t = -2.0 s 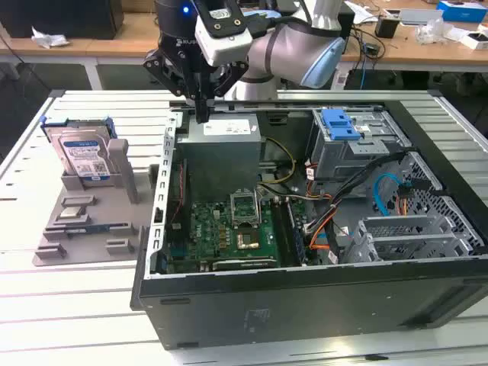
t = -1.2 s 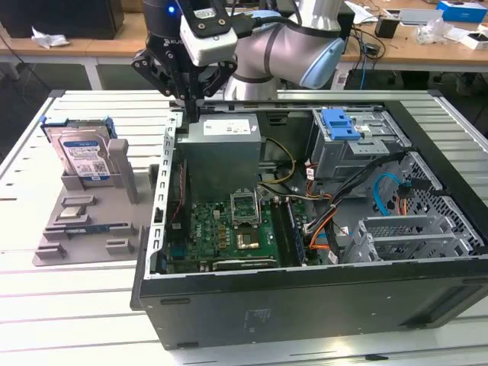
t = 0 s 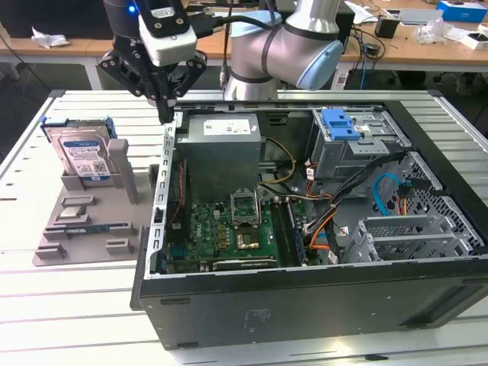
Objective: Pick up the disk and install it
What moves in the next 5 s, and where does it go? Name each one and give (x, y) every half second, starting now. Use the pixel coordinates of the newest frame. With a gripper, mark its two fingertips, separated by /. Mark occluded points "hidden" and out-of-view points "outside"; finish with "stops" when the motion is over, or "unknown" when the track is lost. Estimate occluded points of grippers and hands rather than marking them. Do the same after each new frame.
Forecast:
black robot gripper: (163, 123)/(169, 122) (151, 123)/(157, 122) (138, 124)/(144, 123) (129, 124)/(135, 123) (119, 124)/(126, 123) (110, 124)/(116, 123) (99, 124)/(106, 123) (88, 124)/(94, 123) (77, 125)/(83, 123) (66, 125)/(72, 123) (57, 125)/(63, 123)

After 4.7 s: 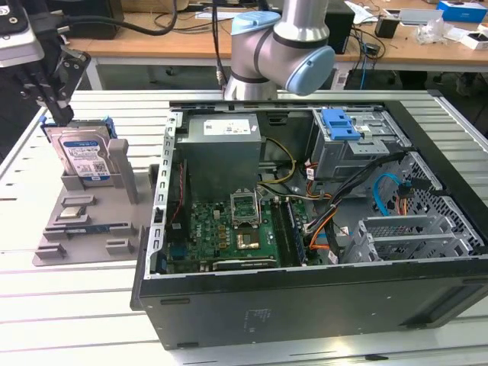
black robot gripper: (62, 125)/(68, 123) (54, 125)/(60, 123) (47, 126)/(53, 123) (40, 126)/(46, 123) stops

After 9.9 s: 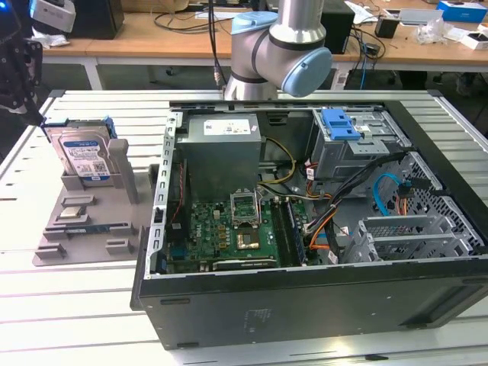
black robot gripper: (37, 126)/(40, 123) (34, 127)/(39, 121) (32, 128)/(39, 119) (30, 129)/(39, 117) (30, 128)/(41, 114) (33, 126)/(44, 111) (35, 123)/(47, 107) (42, 122)/(53, 106) (48, 123)/(58, 106) (53, 125)/(62, 109) (58, 131)/(67, 115)

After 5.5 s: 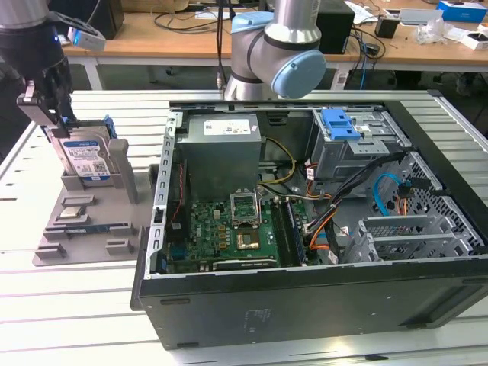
hard disk in blue caddy: (85, 153) (85, 153) (85, 153) (85, 153) (85, 153) (85, 152) (85, 152) (85, 152) (84, 149) (83, 146) (82, 143)
black robot gripper: (63, 137)/(71, 122) (66, 142)/(73, 127) (68, 146)/(76, 131) (69, 148)/(76, 134) (70, 149)/(76, 136) (71, 147)/(75, 139) (71, 147)/(75, 140) (71, 147)/(75, 140) (69, 144)/(73, 136) (68, 140)/(72, 133) (66, 137)/(70, 129)

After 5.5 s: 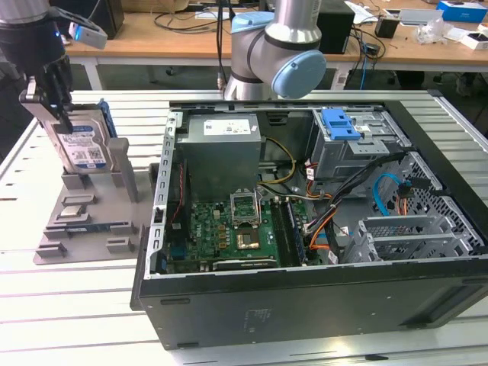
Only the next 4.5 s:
hard disk in blue caddy: (81, 140) (79, 134) (77, 128) (75, 123) (73, 117) (70, 110) (68, 102) (65, 95) (62, 87) (60, 81)
black robot gripper: (65, 133)/(69, 126) (62, 127)/(66, 119) (59, 121)/(63, 113) (56, 114)/(60, 107) (52, 108)/(57, 100) (49, 100)/(54, 93) (45, 92)/(50, 85) (42, 84)/(46, 77) (38, 76)/(43, 70) (35, 69)/(40, 63)

